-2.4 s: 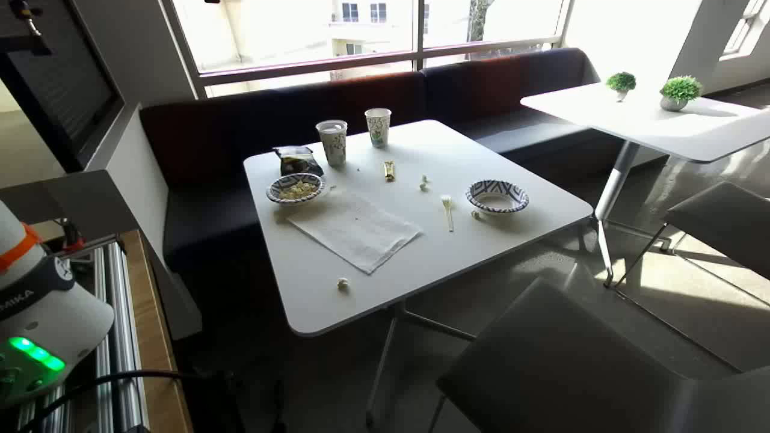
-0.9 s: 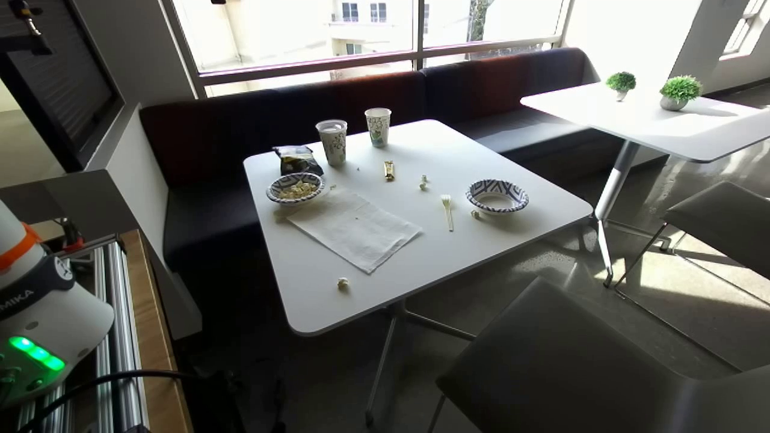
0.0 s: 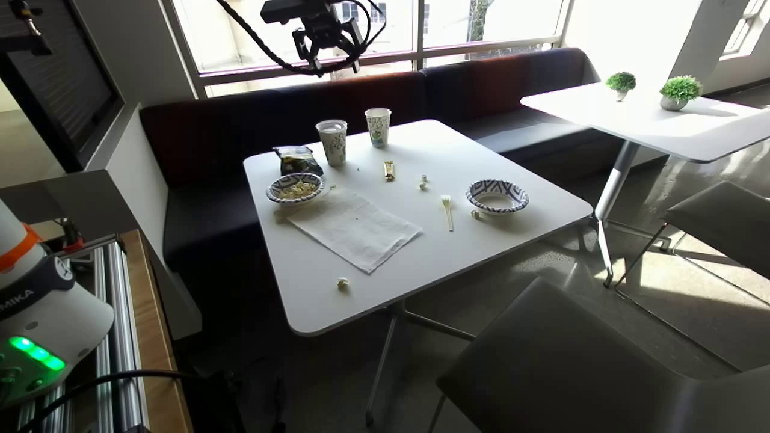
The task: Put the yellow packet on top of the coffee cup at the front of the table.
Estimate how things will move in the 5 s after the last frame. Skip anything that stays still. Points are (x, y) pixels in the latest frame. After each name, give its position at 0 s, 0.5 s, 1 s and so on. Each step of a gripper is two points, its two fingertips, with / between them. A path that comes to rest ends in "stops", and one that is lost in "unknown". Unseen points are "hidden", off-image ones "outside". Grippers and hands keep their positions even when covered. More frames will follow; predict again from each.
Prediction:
yellow packet: (389, 171) (389, 171) (389, 171) (389, 171) (389, 171) (389, 171) (389, 171) (389, 171) (387, 171) (379, 162) (364, 135)
gripper: (356, 71)/(324, 76) (366, 111)/(337, 111) (368, 114)/(339, 113) (368, 116)/(340, 116) (378, 134)/(351, 133) (395, 147)/(370, 147) (400, 163)/(375, 162) (396, 164)/(381, 163) (392, 165)/(385, 165) (390, 164)/(390, 164) (389, 131)/(389, 131)

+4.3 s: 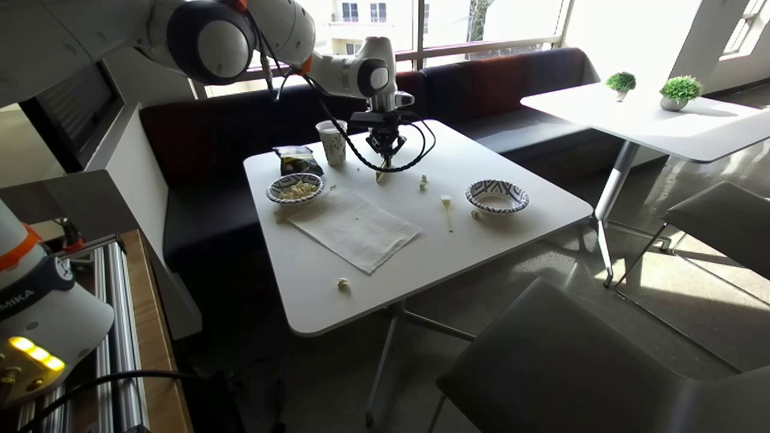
yellow packet: (384, 171) (369, 144) (355, 118) (333, 111) (322, 114) (323, 116) (326, 118) (331, 120) stops
gripper: (390, 165)/(389, 165) (391, 145)/(391, 145) (373, 110)/(372, 110) (338, 108)/(338, 108) (330, 109)/(330, 109) (334, 113)/(334, 112) (339, 114)/(339, 114) (344, 119)/(340, 116) (356, 119)/(339, 108) (377, 107)/(352, 99) (374, 108)/(344, 106)

